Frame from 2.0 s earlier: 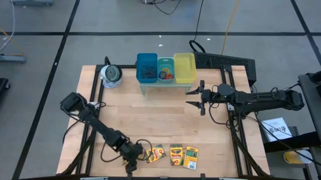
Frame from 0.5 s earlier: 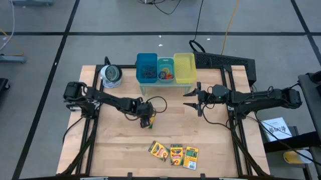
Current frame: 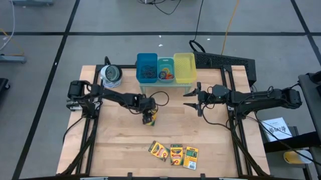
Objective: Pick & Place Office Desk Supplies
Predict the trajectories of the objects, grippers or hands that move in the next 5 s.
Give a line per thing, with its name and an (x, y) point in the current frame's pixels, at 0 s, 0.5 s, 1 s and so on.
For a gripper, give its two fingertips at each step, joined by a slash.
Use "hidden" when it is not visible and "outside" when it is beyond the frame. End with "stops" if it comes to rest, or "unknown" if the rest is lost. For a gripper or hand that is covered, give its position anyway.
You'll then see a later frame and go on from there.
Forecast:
yellow crayon box: (151, 118) (156, 118) (156, 118) (156, 118) (155, 119) (155, 120) (156, 120) (156, 119) stops
robot's left gripper: (148, 108)/(150, 115) (151, 111)/(152, 118) (152, 114)/(153, 117) (153, 115)/(153, 115) (156, 111)/(156, 111) (147, 110)/(149, 115) (148, 111)/(149, 116) (149, 114)/(149, 114) (151, 113)/(151, 113) (152, 111)/(152, 111) (155, 108)/(156, 113)

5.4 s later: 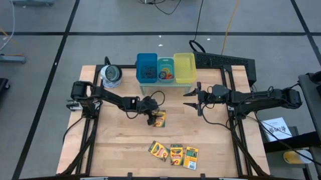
robot's left gripper: (155, 109)/(157, 118) (154, 115)/(155, 120) (155, 116)/(155, 116) (156, 112)/(156, 112) (154, 112)/(154, 113) (154, 112)/(155, 115) (154, 115)/(154, 117) (155, 116)/(155, 116) (155, 111)/(155, 111) (154, 113)/(156, 119) (153, 115)/(154, 120)

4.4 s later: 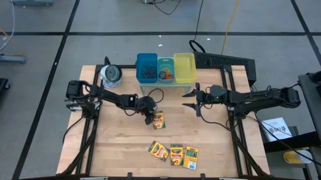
robot's left gripper: (154, 111)/(156, 117) (153, 114)/(154, 121) (153, 116)/(153, 117) (155, 114)/(155, 115) (156, 110)/(156, 110) (151, 109)/(152, 112) (151, 109)/(152, 113) (152, 112)/(152, 113) (153, 110)/(153, 110) stops

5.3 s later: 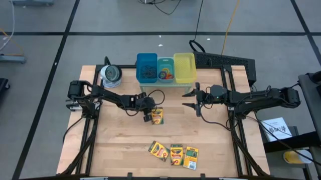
yellow crayon box: (157, 116) (160, 116) (161, 119) (164, 114) (167, 109) (170, 110) (173, 110) stops
robot's left gripper: (153, 107)/(153, 109) (154, 109)/(155, 111) (155, 112)/(155, 112) (160, 110)/(160, 110) (161, 108)/(161, 108) (165, 106)/(165, 106) (168, 105)/(168, 105) stops
robot's right gripper: (182, 103)/(182, 97) (182, 103)/(182, 97) (182, 103)/(182, 97) (182, 103)/(182, 96) (182, 103)/(182, 96) (182, 106)/(181, 99) (180, 113)/(178, 104) (182, 112)/(180, 103) (182, 113)/(179, 105) (181, 113)/(179, 104) (178, 113)/(176, 103)

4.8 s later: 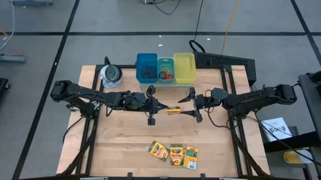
yellow crayon box: (174, 111) (174, 109) (174, 109) (173, 110) (173, 110) (175, 107) (179, 86) (183, 69) (185, 68) (184, 72) (185, 74)
robot's left gripper: (168, 107)/(168, 107) (168, 106)/(168, 106) (168, 106)/(168, 106) (167, 106)/(167, 106) (168, 104)/(168, 105) (160, 98)/(161, 103) (144, 95)/(145, 100) stops
robot's right gripper: (180, 112)/(178, 103) (176, 113)/(174, 104) (175, 113)/(173, 107) (174, 112)/(174, 109) (174, 111)/(174, 109) (176, 107)/(176, 106) (181, 87)/(181, 85) (187, 62)/(188, 60) (186, 67)/(186, 66) (185, 71)/(185, 70) (185, 72)/(185, 70)

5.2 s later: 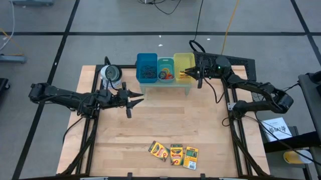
robot's left gripper: (143, 95)/(144, 99) (143, 95)/(144, 99) (143, 95)/(144, 99) (143, 95)/(144, 99) (143, 95)/(144, 99) (144, 95)/(144, 99) (149, 100)/(150, 103) (152, 101)/(153, 104) stops
robot's right gripper: (185, 72)/(185, 70) (185, 69)/(186, 67) (186, 63)/(187, 61) (184, 70)/(185, 68) (184, 86)/(184, 83) (189, 118)/(187, 115) (197, 143)/(194, 136) (197, 146)/(196, 141) (196, 150)/(196, 145) (197, 154)/(196, 149) (196, 155)/(196, 150)

